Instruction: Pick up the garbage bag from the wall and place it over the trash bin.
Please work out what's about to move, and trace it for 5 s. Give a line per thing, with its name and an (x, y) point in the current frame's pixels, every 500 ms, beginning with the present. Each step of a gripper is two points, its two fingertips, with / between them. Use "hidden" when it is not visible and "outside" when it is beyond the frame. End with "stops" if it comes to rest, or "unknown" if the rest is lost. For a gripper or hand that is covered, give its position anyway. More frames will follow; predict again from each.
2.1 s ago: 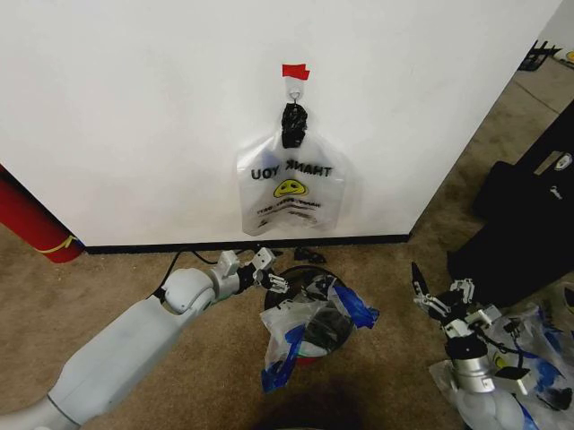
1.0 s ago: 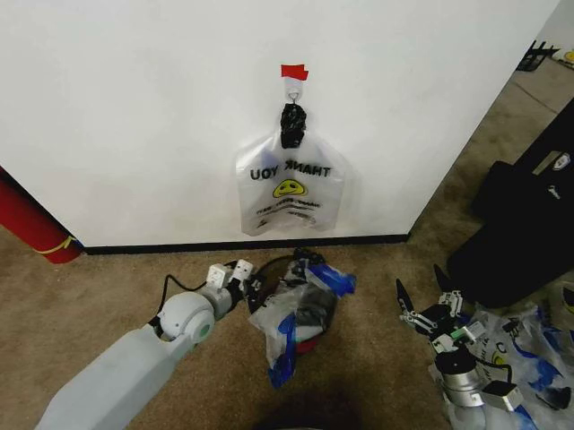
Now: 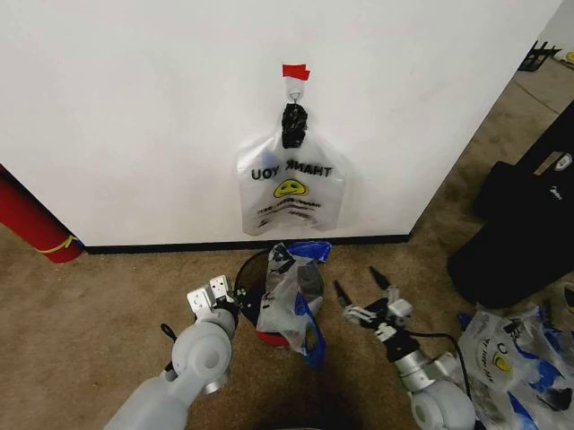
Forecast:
clear plastic bag with blue tape: (292, 298) (294, 305) (293, 305) (294, 305) (298, 312) (303, 314) (305, 298) (306, 293) (304, 291) (301, 289) (297, 282)
red trash bin with black rim: (279, 297) (282, 300) (282, 300) (283, 300) (282, 305) (283, 301) (290, 281) (292, 276) (292, 277) (292, 279) (297, 280)
robot's left gripper: (242, 288)/(243, 287) (248, 285)/(261, 281) (228, 277)/(258, 269) (230, 280)/(262, 273) (228, 280)/(260, 272) (225, 274)/(259, 267) (250, 255)/(287, 257) (268, 257)/(300, 276) (264, 260)/(278, 269) (266, 255)/(266, 255) (253, 255)/(253, 255)
robot's right gripper: (370, 269)/(341, 283) (349, 273)/(320, 286) (331, 272)/(305, 287) (316, 270)/(296, 283) (308, 280)/(302, 283) (311, 286)/(311, 286) (324, 257)/(323, 257) (319, 254)/(319, 254) (318, 254)/(317, 254) (323, 255)/(323, 255) (339, 254)/(339, 254)

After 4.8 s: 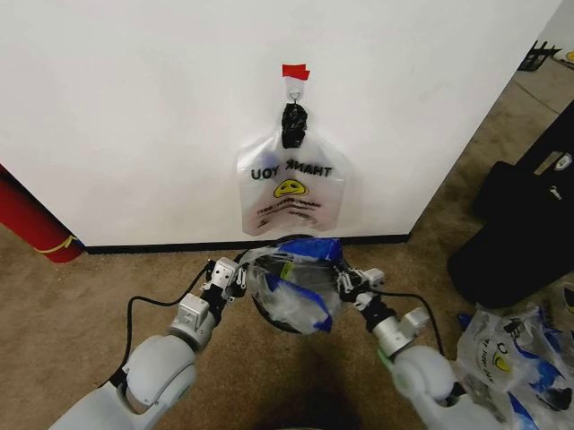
clear plastic bag with blue tape: (295, 283) (301, 281) (302, 280) (305, 285) (303, 286) (299, 274) (291, 266) (293, 265) (295, 264) (289, 269) (291, 266)
red trash bin with black rim: (295, 282) (300, 278) (301, 274) (304, 277) (304, 276) (303, 267) (300, 257) (304, 255) (307, 253) (293, 269) (295, 268)
robot's left gripper: (248, 252)/(249, 252) (255, 255)/(255, 255) (248, 246)/(264, 256) (221, 212)/(260, 231) (224, 253)/(261, 253) (211, 270)/(249, 270) (228, 295)/(264, 293) (235, 299)/(254, 298) (247, 304)/(248, 304) (232, 296)/(232, 296) (224, 281)/(226, 282)
robot's right gripper: (332, 256)/(332, 256) (346, 253)/(345, 253) (338, 257)/(338, 257) (343, 262)/(343, 262) (345, 261)/(345, 261) (345, 253)/(345, 253) (340, 245)/(339, 245) (342, 241)/(342, 241) (347, 242)/(347, 242) (335, 260)/(335, 260) (333, 262)/(333, 262)

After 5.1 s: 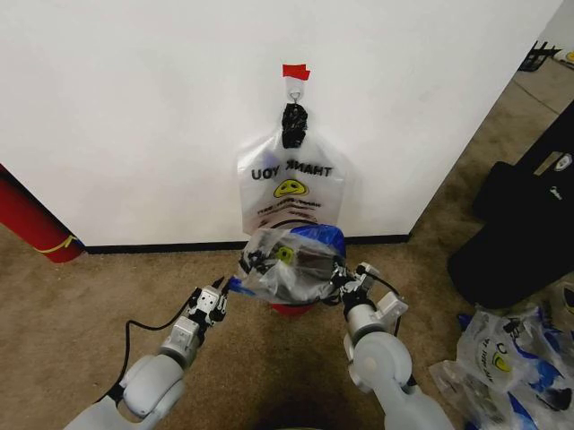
clear plastic bag with blue tape: (291, 264) (298, 270) (287, 296) (280, 300) (278, 297) (280, 297) (284, 298) (283, 298) (297, 280) (302, 274) (304, 272)
red trash bin with black rim: (297, 267) (306, 269) (290, 288) (281, 292) (280, 291) (283, 291) (289, 293) (291, 292) (305, 278) (310, 274) (311, 272)
robot's left gripper: (223, 279)/(229, 281) (214, 236)/(237, 253) (268, 252)/(285, 289) (265, 243)/(279, 265) (271, 250)/(275, 255) (259, 242)/(259, 242) (249, 246)/(250, 246) (258, 247)/(258, 247) (207, 216)/(224, 224) (255, 252)/(278, 283) (255, 253)/(268, 266)
robot's right gripper: (336, 259)/(336, 258) (348, 259)/(348, 259) (323, 262)/(322, 262) (311, 265)/(311, 265) (311, 264)/(310, 264) (312, 265)/(312, 265) (324, 264)/(324, 264) (327, 265)/(327, 265) (342, 260)/(342, 260) (351, 259)/(350, 259) (353, 257)/(352, 257)

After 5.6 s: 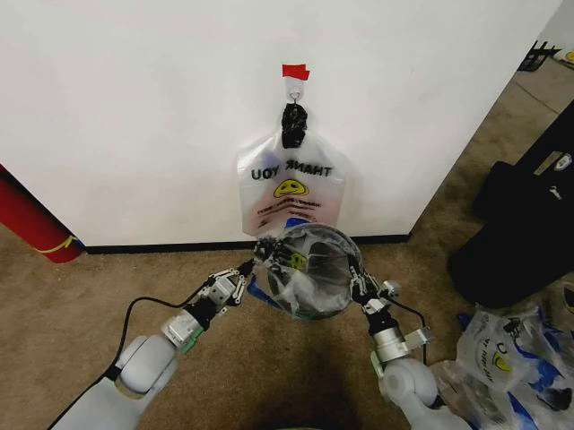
clear plastic bag with blue tape: (307, 271) (301, 268) (296, 267) (291, 270) (287, 271) (288, 272) (289, 273) (290, 273) (291, 274) stops
red trash bin with black rim: (313, 271) (310, 267) (304, 266) (295, 269) (290, 271) (292, 272) (295, 274) (295, 274) stops
robot's left gripper: (254, 259)/(254, 259) (250, 261)/(250, 261) (218, 247)/(232, 257) (270, 245)/(293, 253) (276, 260)/(279, 261) (274, 260)/(274, 260) (289, 267)/(289, 267) (300, 256)/(300, 256) (295, 249)/(295, 249) (298, 252)/(299, 252) (294, 278)/(294, 279)
robot's right gripper: (351, 257)/(351, 257) (345, 259)/(345, 259) (344, 260)/(343, 260) (328, 260)/(328, 260) (326, 259)/(326, 259) (327, 256)/(326, 256) (331, 258)/(330, 258) (334, 258)/(334, 258) (332, 259)/(332, 259) (338, 258)/(338, 258) (330, 260)/(330, 260)

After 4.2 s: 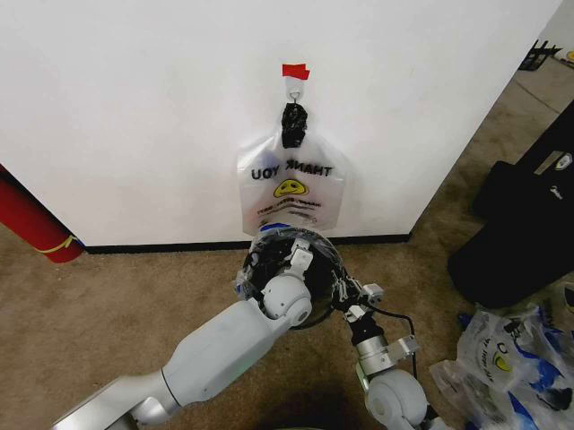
clear plastic bag with blue tape: (291, 275) (294, 275) (293, 279) (291, 282) (288, 284) (295, 276) (306, 269) (316, 265) (320, 265) (313, 267) (313, 265)
red trash bin with black rim: (295, 278) (300, 277) (295, 280) (291, 283) (288, 285) (297, 277) (309, 269) (319, 264) stops
robot's left gripper: (294, 249)/(294, 249) (302, 259)/(302, 259) (295, 284)/(295, 284) (306, 273)/(306, 273) (305, 256)/(305, 256) (306, 269)/(306, 269) (277, 263)/(296, 272) (257, 271)/(279, 282) (270, 280)/(274, 282) (256, 280)/(256, 280) (266, 292)/(266, 292)
robot's right gripper: (332, 260)/(332, 260) (334, 260)/(334, 260) (329, 261)/(329, 261) (327, 263)/(327, 263) (325, 262)/(325, 262) (335, 257)/(335, 257) (350, 255)/(349, 255) (356, 253)/(356, 253) (360, 253)/(360, 253) (358, 255)/(358, 255) (359, 261)/(358, 261)

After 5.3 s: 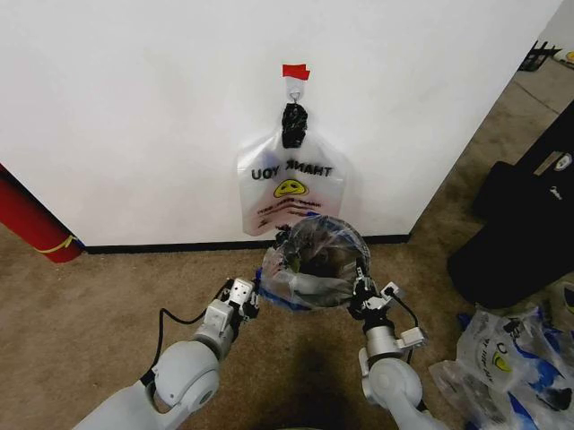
clear plastic bag with blue tape: (314, 263) (310, 262) (314, 287) (323, 308) (320, 307) (318, 298) (324, 267) (325, 251) (326, 247) (329, 247) (331, 247)
red trash bin with black rim: (322, 262) (322, 259) (320, 280) (321, 293) (320, 292) (322, 285) (333, 262) (334, 249) (336, 245) stops
robot's left gripper: (258, 282)/(259, 282) (234, 278)/(255, 285) (265, 230)/(297, 242) (265, 247)/(295, 261) (254, 244)/(283, 259) (259, 220)/(289, 237) (245, 257)/(279, 264) (270, 301)/(300, 296) (295, 289)/(317, 278) (305, 283)/(317, 278) (317, 285)/(317, 285)
robot's right gripper: (359, 261)/(359, 260) (357, 259)/(357, 259) (359, 263)/(359, 263) (362, 270)/(362, 271) (360, 270)/(360, 270) (360, 267)/(360, 267) (372, 260)/(372, 260) (375, 255)/(375, 254) stops

